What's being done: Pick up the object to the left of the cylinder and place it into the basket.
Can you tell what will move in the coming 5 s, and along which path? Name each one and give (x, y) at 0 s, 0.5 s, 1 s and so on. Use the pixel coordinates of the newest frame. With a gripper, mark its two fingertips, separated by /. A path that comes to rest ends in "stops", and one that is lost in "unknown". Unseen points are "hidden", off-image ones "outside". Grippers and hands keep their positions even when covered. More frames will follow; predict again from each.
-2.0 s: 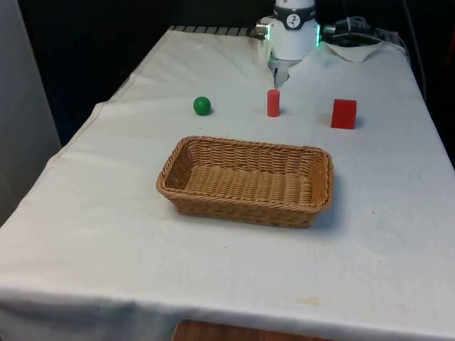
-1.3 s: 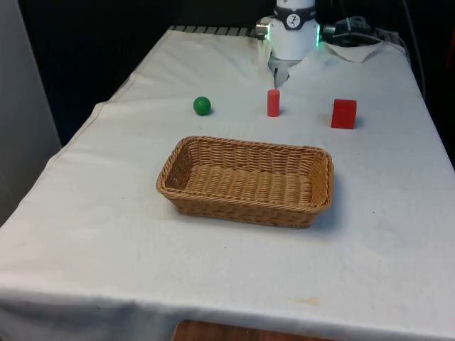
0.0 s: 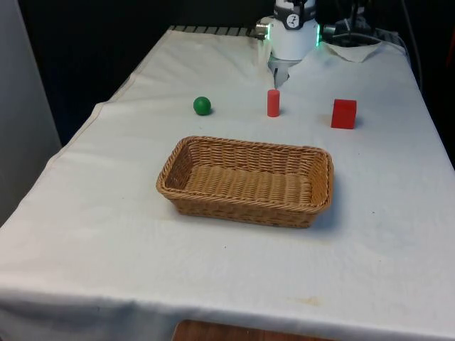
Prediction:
red cube: (344, 114) (344, 114) (344, 114) (344, 114) (344, 114) (344, 114) (344, 114) (344, 114) (342, 114) (338, 114) (339, 99)
black two-finger gripper: (301, 27)/(353, 31) (307, 34)/(356, 39) (317, 44)/(363, 48) (327, 56)/(373, 61) (331, 72)/(375, 77) (326, 85)/(369, 90) (323, 97)/(366, 102) (319, 107)/(362, 111) (319, 113)/(356, 117) (323, 116)/(351, 119) (326, 103)/(352, 106)

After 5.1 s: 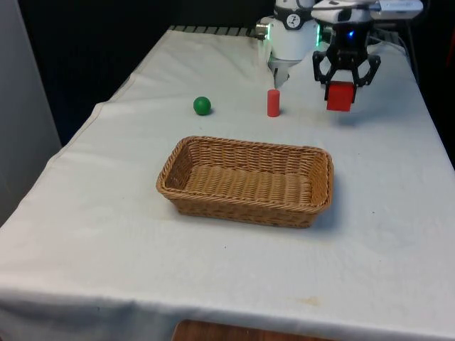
red cube: (340, 96) (335, 82) (326, 78) (311, 86) (297, 93) (282, 101) (264, 123) (249, 155) (242, 173) (240, 180) (240, 180)
black two-finger gripper: (326, 99)/(353, 102) (321, 86)/(348, 89) (311, 82)/(338, 86) (296, 89)/(324, 94) (281, 96)/(310, 102) (267, 103)/(296, 109) (248, 124)/(278, 133) (235, 155)/(264, 164) (226, 166)/(262, 177) (220, 161)/(267, 176) (218, 155)/(266, 170)

